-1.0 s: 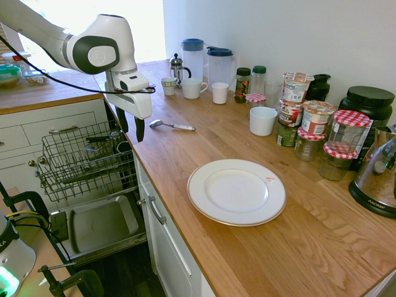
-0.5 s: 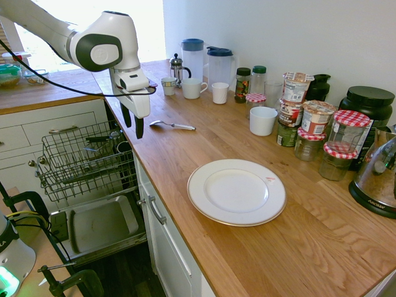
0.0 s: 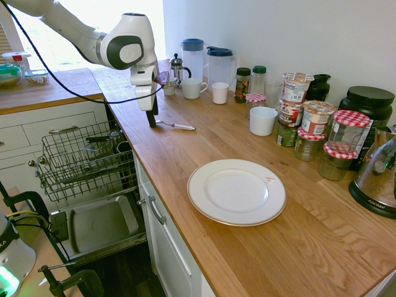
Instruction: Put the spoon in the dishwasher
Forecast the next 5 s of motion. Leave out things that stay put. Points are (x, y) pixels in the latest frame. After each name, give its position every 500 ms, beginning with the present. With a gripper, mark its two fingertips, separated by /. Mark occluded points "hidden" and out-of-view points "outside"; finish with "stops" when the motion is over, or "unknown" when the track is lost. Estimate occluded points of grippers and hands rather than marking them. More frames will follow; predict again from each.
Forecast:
metal spoon: (173, 126) (173, 126) (173, 126) (173, 126) (173, 126) (173, 126) (173, 126) (156, 124) (126, 121) (97, 118) (85, 125)
gripper: (153, 127)/(155, 115) (160, 125)/(167, 114) (164, 125)/(172, 116) (164, 129)/(173, 120) (164, 130)/(173, 121) (167, 128)/(172, 123) (169, 128)/(172, 125) (168, 118)/(169, 118) (124, 101)/(124, 101) (91, 113)/(91, 113) (83, 127)/(83, 126)

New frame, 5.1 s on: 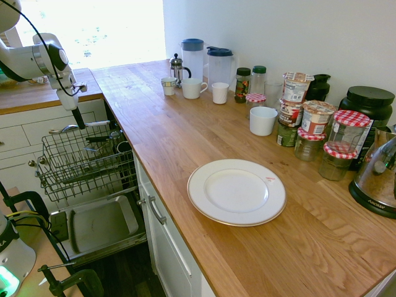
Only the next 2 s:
metal spoon: (85, 126) (78, 141) (82, 160) (86, 172) (85, 174)
gripper: (83, 127)/(83, 126) (74, 140)/(74, 139) (78, 160)/(78, 160) (82, 173)/(82, 173) (83, 174)/(83, 173)

